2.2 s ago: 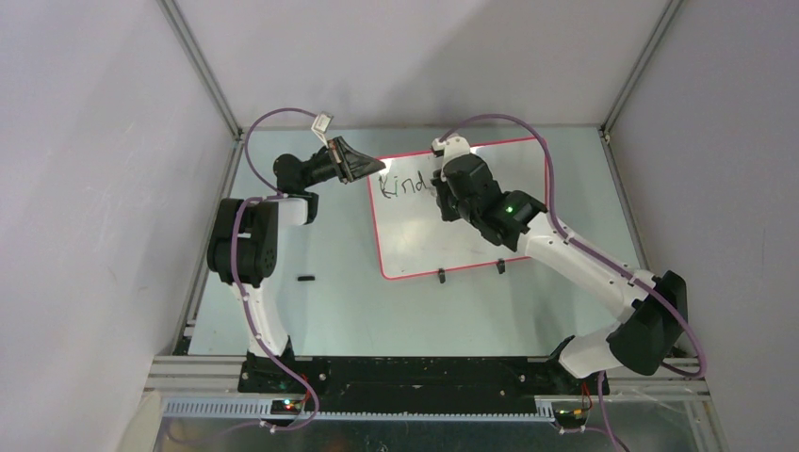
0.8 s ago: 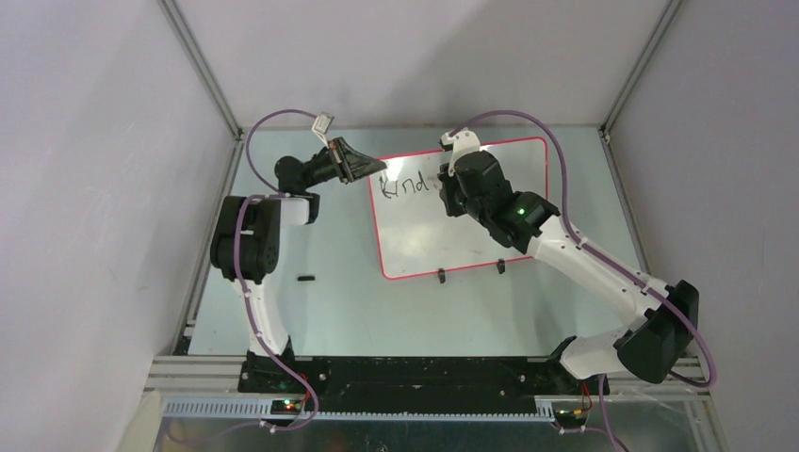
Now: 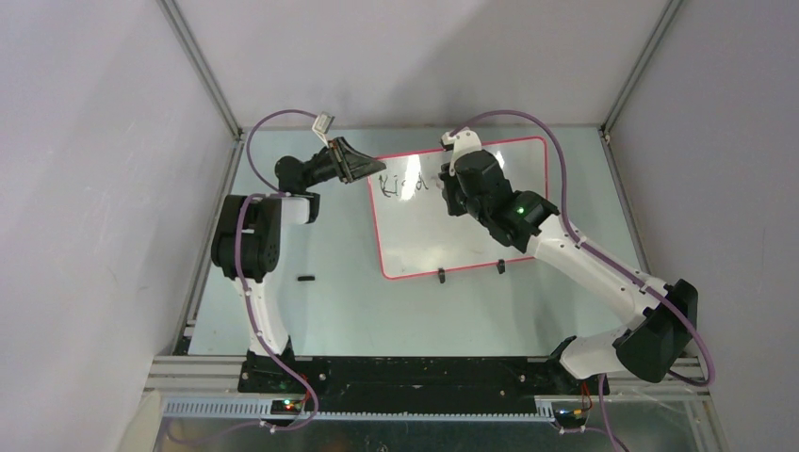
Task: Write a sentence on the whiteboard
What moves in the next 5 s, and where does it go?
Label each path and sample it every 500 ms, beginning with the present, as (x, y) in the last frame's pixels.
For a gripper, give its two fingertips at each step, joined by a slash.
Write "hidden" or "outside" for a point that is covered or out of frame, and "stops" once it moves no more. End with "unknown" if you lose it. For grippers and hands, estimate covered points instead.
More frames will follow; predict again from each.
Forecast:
white marker pen: (447, 191) (448, 191) (455, 188) (463, 192) (470, 194) (475, 191) (463, 166) (458, 198) (446, 194) stops
robot's left gripper: (386, 164)/(385, 164) (384, 162)/(382, 165) (348, 159)/(353, 160) (302, 163)/(331, 156) (264, 207)/(292, 187) (257, 206)/(284, 184) (282, 182)/(310, 161) (311, 200)/(339, 191) (319, 189)/(346, 181) (334, 181)/(359, 180) (347, 181)/(367, 183)
robot's right gripper: (446, 192)/(449, 191) (447, 191)/(450, 190) (454, 185)/(456, 185) (463, 191)/(466, 191) (469, 193)/(472, 193) (474, 190)/(477, 189) (462, 136)/(465, 135) (455, 200)/(457, 200) (443, 195)/(446, 195) stops

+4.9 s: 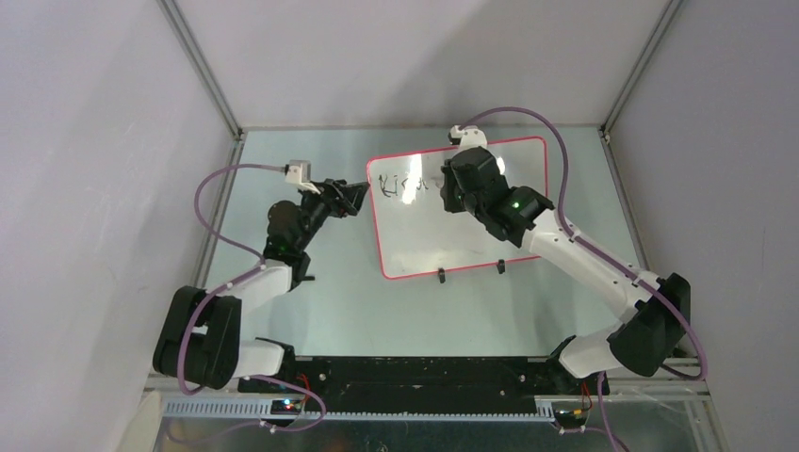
robot's left gripper: (346, 180)/(367, 182) (347, 181)/(368, 183) (347, 181)/(368, 183) (349, 181)/(369, 184) (358, 174)/(373, 176) (367, 172)/(374, 172) stops

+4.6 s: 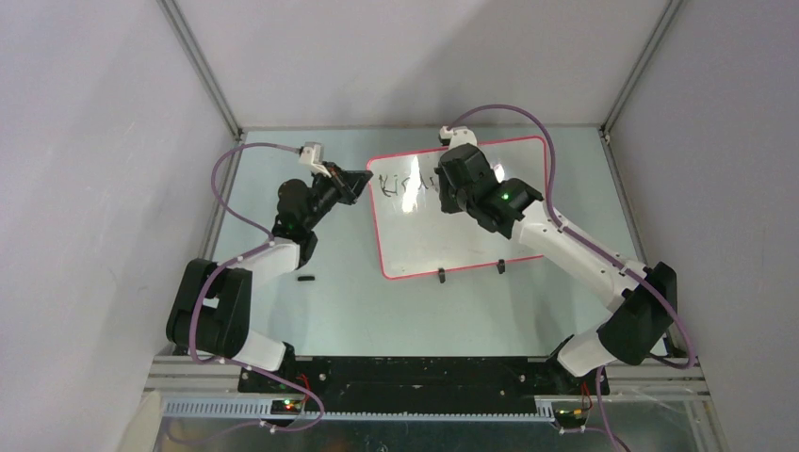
white marker pen: (443, 191) (441, 188) (443, 185) (447, 182) (450, 185) (451, 188) stops
robot's right gripper: (444, 195)/(447, 194) (442, 191)/(445, 191) (443, 188)/(446, 188) (447, 186)/(450, 186) (450, 190)/(453, 190) (451, 193)/(454, 193) (460, 192)/(463, 192) stops

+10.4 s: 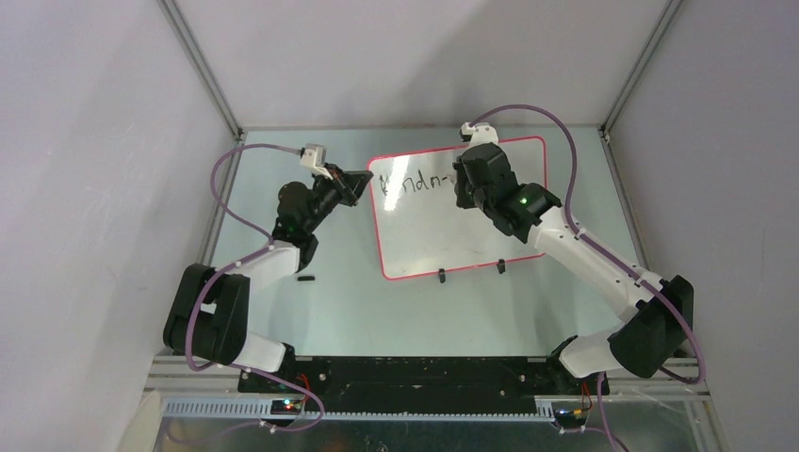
white marker pen: (459, 185) (456, 184) (454, 184) (453, 189) (458, 192) (465, 195) (474, 178) (480, 150) (479, 172) stops
robot's right gripper: (459, 187)/(462, 187) (457, 186)/(459, 185) (453, 186)/(456, 185) (453, 192)/(455, 191) (456, 195)/(458, 195) (464, 194)/(466, 194) (467, 173)/(469, 172) (478, 135)/(481, 134) (478, 178)/(480, 177) stops

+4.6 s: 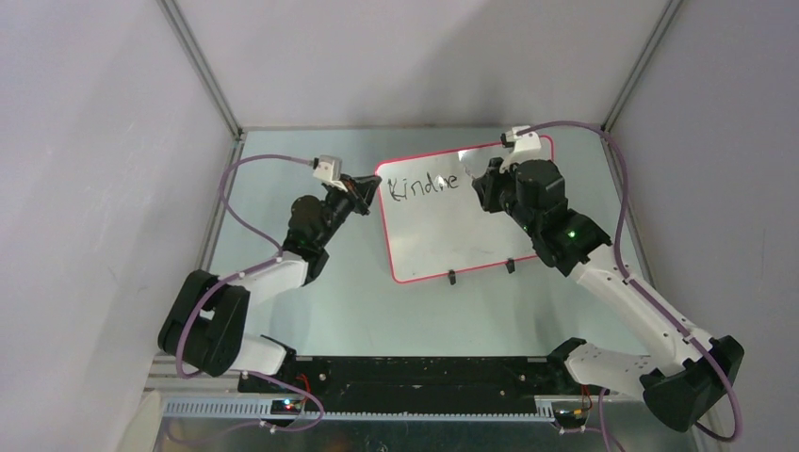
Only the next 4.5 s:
white marker pen: (477, 181) (479, 175) (477, 173) (500, 171) (524, 169) (529, 171) (527, 172) (525, 173) (541, 170) (572, 162)
robot's left gripper: (379, 177)/(379, 177) (370, 181)/(370, 181) (368, 181)/(369, 181) (355, 180)/(379, 187) (359, 210)/(382, 218) (372, 223)/(390, 229) (393, 236)/(394, 236) (388, 235)/(388, 235) (370, 226)/(385, 233) (356, 217)/(374, 221)
robot's right gripper: (477, 181)/(479, 181) (478, 175)/(481, 175) (474, 172)/(476, 172) (501, 171)/(503, 171) (527, 169)/(530, 170) (536, 173)/(539, 174) (536, 174)/(538, 174) (530, 175)/(532, 175) (523, 177)/(526, 177) (560, 166)/(562, 167)

